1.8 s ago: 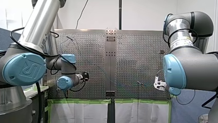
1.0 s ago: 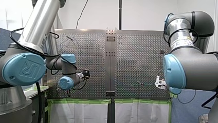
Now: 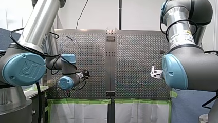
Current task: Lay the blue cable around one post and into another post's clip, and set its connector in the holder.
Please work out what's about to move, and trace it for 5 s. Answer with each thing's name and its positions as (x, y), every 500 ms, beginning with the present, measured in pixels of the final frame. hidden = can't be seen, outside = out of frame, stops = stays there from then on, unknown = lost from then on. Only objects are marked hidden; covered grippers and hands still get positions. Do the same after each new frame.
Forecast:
blue cable with connector: (110, 75) (111, 72) (113, 70) (115, 70) (118, 71) stops
robot's right gripper: (160, 73) (158, 68) (157, 60) (158, 52) (160, 42) (162, 44) (164, 47) (164, 50) (166, 49) (165, 52) (164, 51)

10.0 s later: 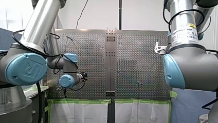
robot's right gripper: (162, 51) (162, 51) (163, 51) (163, 52) (163, 52) (163, 52) (163, 52) (160, 55) (159, 57) (160, 55) (161, 53)

